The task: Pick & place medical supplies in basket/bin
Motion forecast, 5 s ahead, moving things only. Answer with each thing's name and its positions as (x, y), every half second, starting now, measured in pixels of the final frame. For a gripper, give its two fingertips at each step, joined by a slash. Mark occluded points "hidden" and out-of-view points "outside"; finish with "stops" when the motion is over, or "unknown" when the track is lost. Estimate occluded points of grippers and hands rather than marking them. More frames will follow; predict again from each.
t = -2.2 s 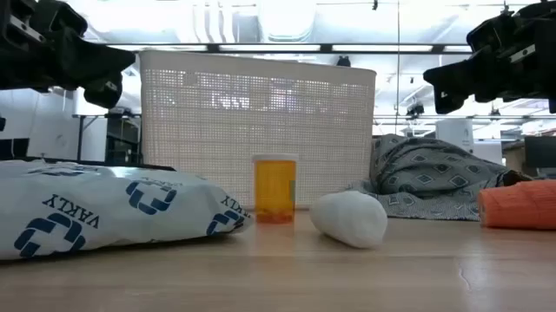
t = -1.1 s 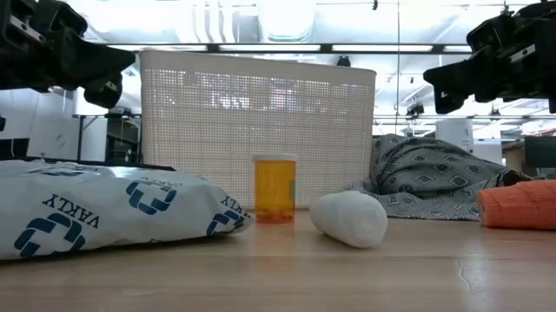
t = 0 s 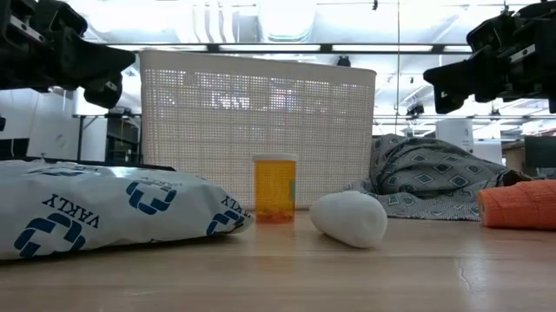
orange bandage roll: (523, 205) (523, 205) (523, 205) (523, 205) (523, 205) (523, 205) (523, 205) (523, 203) (503, 140) (394, 72) (291, 31)
robot's right gripper: (423, 75)/(423, 75) (425, 63)/(425, 63) (431, 2)/(420, 22) outside/(402, 7) outside/(414, 39) outside/(518, 104) outside/(529, 191) outside/(544, 233) (512, 168)/(506, 172) (312, 12)/(314, 21) (279, 33)/(283, 38)

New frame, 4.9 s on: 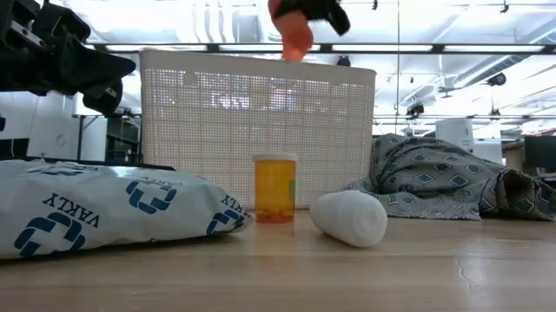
orange bandage roll: (290, 24) (293, 50) hidden hidden hidden hidden hidden hidden hidden hidden hidden
robot's right gripper: (275, 20)/(279, 25) (274, 53)/(278, 57) (268, 104)/(273, 106) (264, 156)/(268, 156) (267, 177)/(275, 177) (265, 164)/(283, 164) (251, 50)/(264, 60) outside (267, 36)/(267, 60) (273, 95)/(272, 114) (275, 134)/(272, 142)

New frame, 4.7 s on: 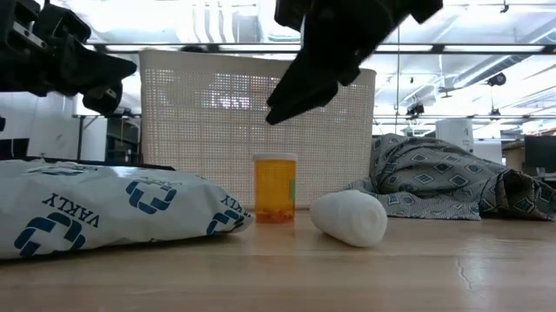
amber pill bottle with white cap: (275, 188) (275, 188) (275, 188) (275, 188) (275, 188) (261, 158) (246, 129) (235, 68) (240, 30) (246, 31) hidden
robot's right gripper: (269, 108)/(267, 123) (269, 134)/(268, 142) (273, 140)/(268, 143) (260, 166)/(260, 164) (267, 193)/(266, 190) (253, 187)/(258, 189) (254, 187)/(258, 188) (216, 64)/(220, 73) (224, 26)/(226, 36) (232, 27)/(239, 34) (252, 98)/(263, 104)

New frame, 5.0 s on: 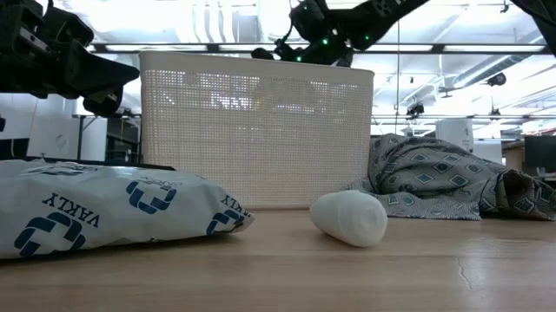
robot's right gripper: (252, 98)/(263, 104) (255, 107)/(266, 111) (242, 105)/(252, 108) (218, 148)/(229, 150) (216, 165)/(228, 167) (212, 164)/(228, 167) (214, 93)/(230, 101) (253, 31)/(268, 49) (293, 41)/(316, 66) (329, 108)/(370, 126) (307, 134)/(362, 166)

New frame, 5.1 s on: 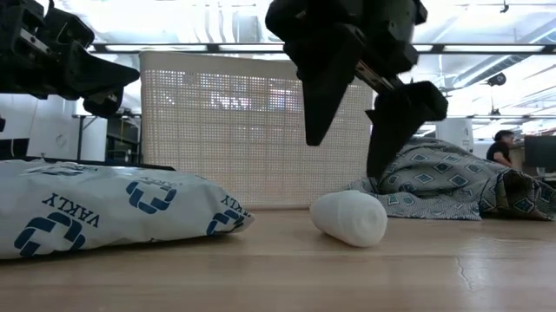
white gauze roll: (348, 218) (353, 217) (358, 215) (359, 210) (334, 168) (271, 51) (274, 17) hidden hidden hidden hidden
robot's right gripper: (316, 146)/(371, 176) (321, 191)/(383, 224) (334, 215)/(379, 234) (363, 228)/(385, 235) (346, 197)/(353, 201) (251, 24)/(255, 33) (273, 43)/(277, 47) (281, 94)/(285, 97) (273, 111)/(284, 114) (249, 32)/(257, 43) outside

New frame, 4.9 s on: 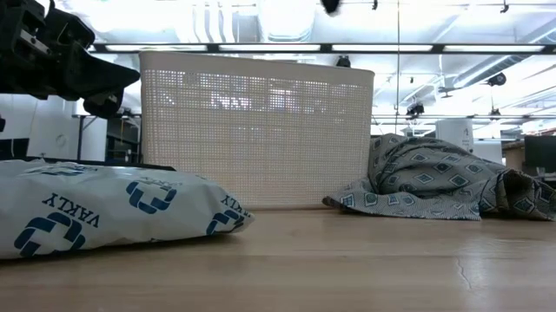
robot's left gripper: (134, 77)/(134, 77) (134, 77)/(134, 77) (134, 77)/(134, 77) (134, 75)/(134, 75) (138, 60)/(134, 53) outside outside outside outside (95, 108)/(69, 72) (81, 146)/(52, 116)
robot's right gripper: outside outside (434, 33)/(431, 38) (435, 54)/(433, 57) (430, 60)/(430, 60) (430, 61)/(430, 62) (430, 63)/(430, 64) (430, 76)/(430, 77) (430, 84)/(430, 84) stops

